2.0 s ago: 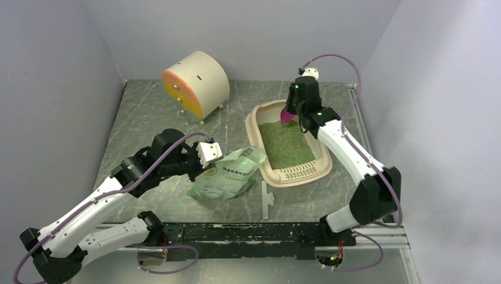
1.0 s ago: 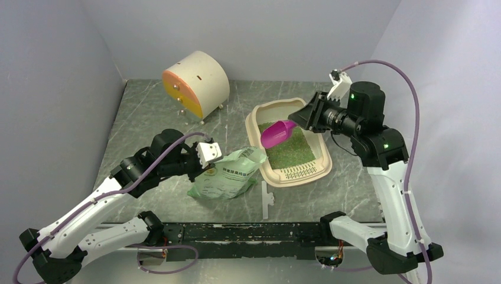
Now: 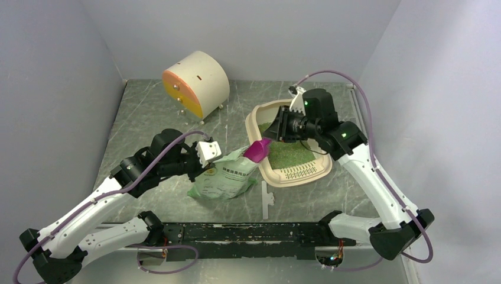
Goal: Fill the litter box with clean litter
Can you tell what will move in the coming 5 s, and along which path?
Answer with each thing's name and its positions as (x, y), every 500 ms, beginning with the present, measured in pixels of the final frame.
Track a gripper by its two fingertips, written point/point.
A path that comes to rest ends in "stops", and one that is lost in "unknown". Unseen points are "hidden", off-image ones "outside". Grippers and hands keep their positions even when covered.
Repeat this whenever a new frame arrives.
magenta scoop: (259, 148) hidden hidden hidden hidden hidden hidden hidden hidden hidden (241, 168)
green litter bag: (226, 174) (225, 174) (224, 174) (223, 174) (220, 175) (217, 178) (216, 180) stops
robot's left gripper: (215, 164)/(215, 164) (216, 163)/(216, 164) (216, 163)/(216, 163) (216, 162)/(216, 163) (213, 161)/(214, 161) (210, 162)/(210, 163) (209, 165)/(209, 165) (212, 173)/(212, 173) (212, 174)/(212, 174) (216, 170)/(216, 171) (216, 170)/(216, 171)
robot's right gripper: (264, 134)/(268, 135) (248, 150)/(253, 150) (242, 151)/(247, 152) (237, 155)/(243, 155) (229, 154)/(234, 154) (220, 154)/(225, 154) (217, 157)/(222, 157) (221, 165)/(226, 164) (219, 167)/(224, 167) (235, 167)/(237, 168) (247, 163)/(249, 165)

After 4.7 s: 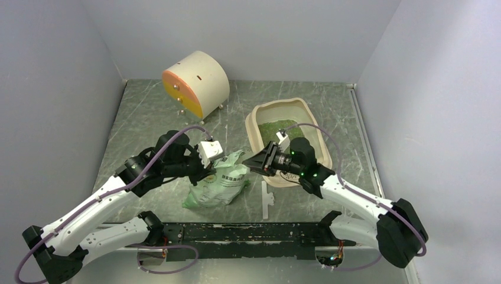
magenta scoop: hidden (241, 168) (243, 166) (245, 164) (252, 162) (260, 160) (260, 158) (260, 159) (262, 159) stops
robot's right gripper: (243, 163)/(245, 166) (249, 160)/(251, 163) (247, 155)/(249, 158) (245, 157)/(247, 160) (265, 150)/(266, 153) (272, 150)/(271, 153) (273, 147)/(274, 149) (272, 151)/(273, 154) (275, 149)/(275, 152) (280, 148)/(280, 151) (283, 147)/(282, 151)

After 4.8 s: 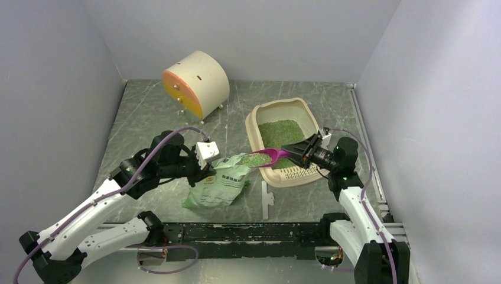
magenta scoop: (265, 158) (264, 158) (263, 158) (263, 158) (266, 156) (274, 151) (282, 145) (291, 140) (299, 136) (302, 128) (295, 112)
robot's right gripper: (282, 147)/(282, 151) (283, 147)/(283, 151) (272, 151)/(272, 154) (275, 149)/(275, 152) (283, 147)/(283, 150) (288, 147)/(288, 150) (296, 143)/(295, 147) (310, 134)/(309, 138) (317, 131)/(316, 135) (320, 123)/(321, 128) (309, 106)/(310, 110)

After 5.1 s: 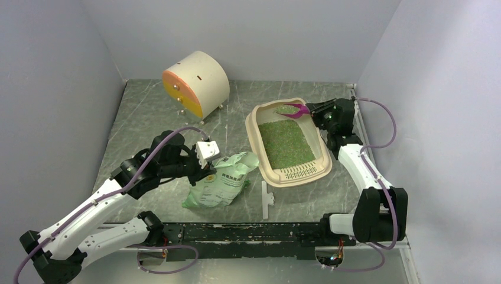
magenta scoop: (294, 110) (305, 108) (313, 116) (319, 129) (316, 144) (313, 152) (319, 147) (313, 133) (290, 135) (273, 144) (257, 153)
robot's right gripper: (308, 105)/(310, 109) (319, 103)/(321, 108) (329, 112)/(331, 116) (333, 125)/(335, 130) (334, 143)/(337, 148) (317, 149)/(320, 153) (334, 134)/(338, 138) (326, 122)/(330, 124) (303, 120)/(306, 121) (282, 131)/(285, 132) (268, 140)/(271, 141)

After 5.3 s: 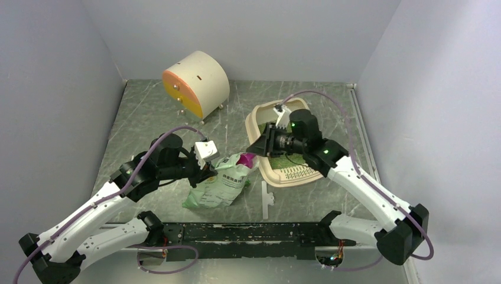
magenta scoop: (248, 158) hidden hidden hidden hidden hidden hidden (245, 164) (250, 162) (251, 161) (259, 159)
robot's right gripper: (248, 150)/(251, 150) (237, 158)/(242, 158) (224, 162)/(228, 162) (222, 162)/(226, 162) (222, 164)/(226, 163) (219, 163)/(223, 164) (235, 165)/(237, 168) (253, 158)/(254, 161) (259, 153)/(260, 156) (259, 154)/(260, 157) (272, 148)/(272, 151)

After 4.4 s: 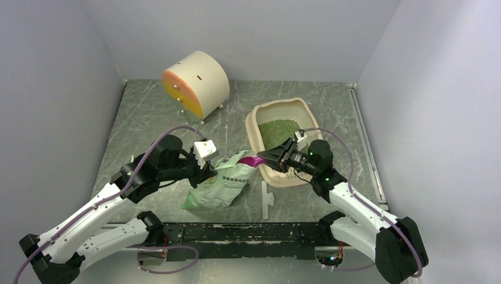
magenta scoop: (250, 162) (258, 159) (258, 160) (258, 161) (261, 161) (263, 160) (264, 160) (266, 159) (270, 157) (280, 148) (297, 136)
robot's right gripper: (258, 154)/(259, 157) (272, 148)/(272, 151) (265, 152)/(265, 156) (267, 152)/(267, 155) (272, 151)/(272, 155) (278, 150)/(278, 154) (279, 151)/(278, 155) (282, 150)/(282, 154) (287, 148)/(286, 152) (296, 141)/(295, 145) (314, 132)/(314, 135)

